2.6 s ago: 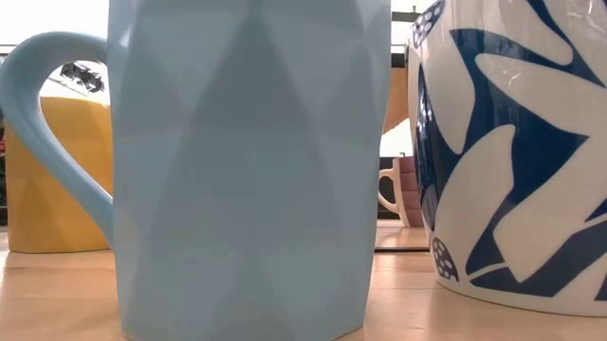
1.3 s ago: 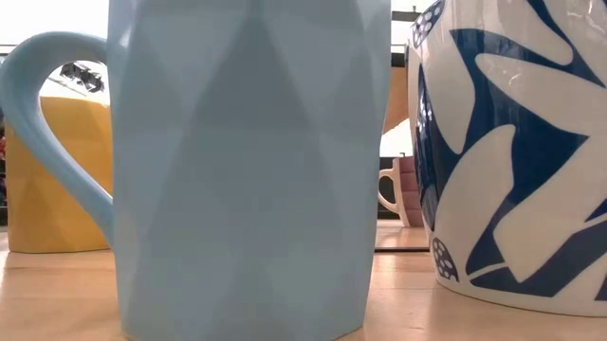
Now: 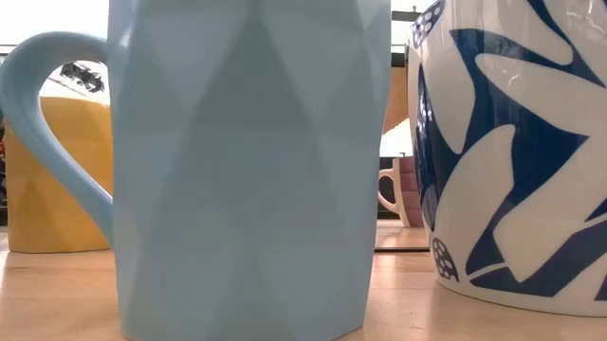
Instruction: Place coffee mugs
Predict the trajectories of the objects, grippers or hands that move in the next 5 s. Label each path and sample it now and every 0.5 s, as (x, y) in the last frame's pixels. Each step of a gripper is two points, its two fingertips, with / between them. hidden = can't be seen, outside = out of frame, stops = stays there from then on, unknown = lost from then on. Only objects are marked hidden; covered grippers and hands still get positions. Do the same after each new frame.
yellow faceted mug: (68, 174) (68, 174) (68, 174) (68, 174) (68, 174) (67, 174) (72, 174) (84, 165) (54, 127) hidden hidden
black robot gripper: outside outside (110, 19)/(213, 14) (87, 45)/(196, 45) (50, 96)/(172, 98) (53, 125)/(154, 126) (55, 142)/(128, 142) (43, 139)/(77, 135) (0, 121)/(28, 106) outside outside

